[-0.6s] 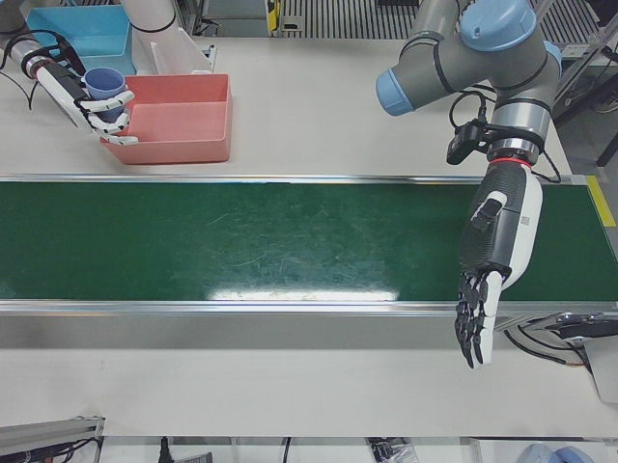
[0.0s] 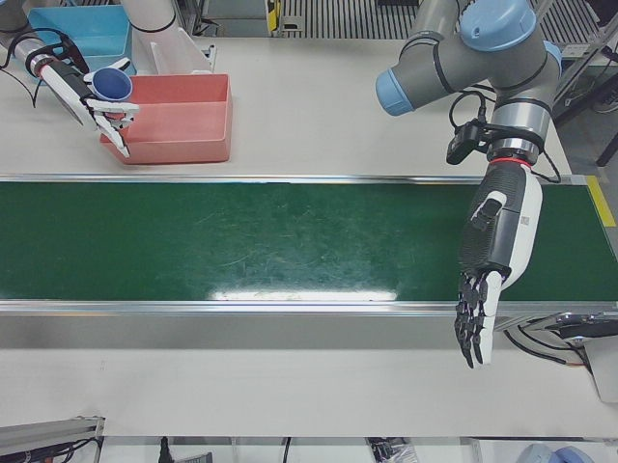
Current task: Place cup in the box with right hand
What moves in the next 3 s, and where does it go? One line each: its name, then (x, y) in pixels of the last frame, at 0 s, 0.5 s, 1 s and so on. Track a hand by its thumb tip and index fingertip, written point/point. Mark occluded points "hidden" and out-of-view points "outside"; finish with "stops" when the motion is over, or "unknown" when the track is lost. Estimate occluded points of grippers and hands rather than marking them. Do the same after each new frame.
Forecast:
blue plastic cup: (111, 93) (126, 119) (133, 131) stops
left robot hand: (127, 61)/(138, 108) (112, 54)/(126, 107) outside outside outside outside outside

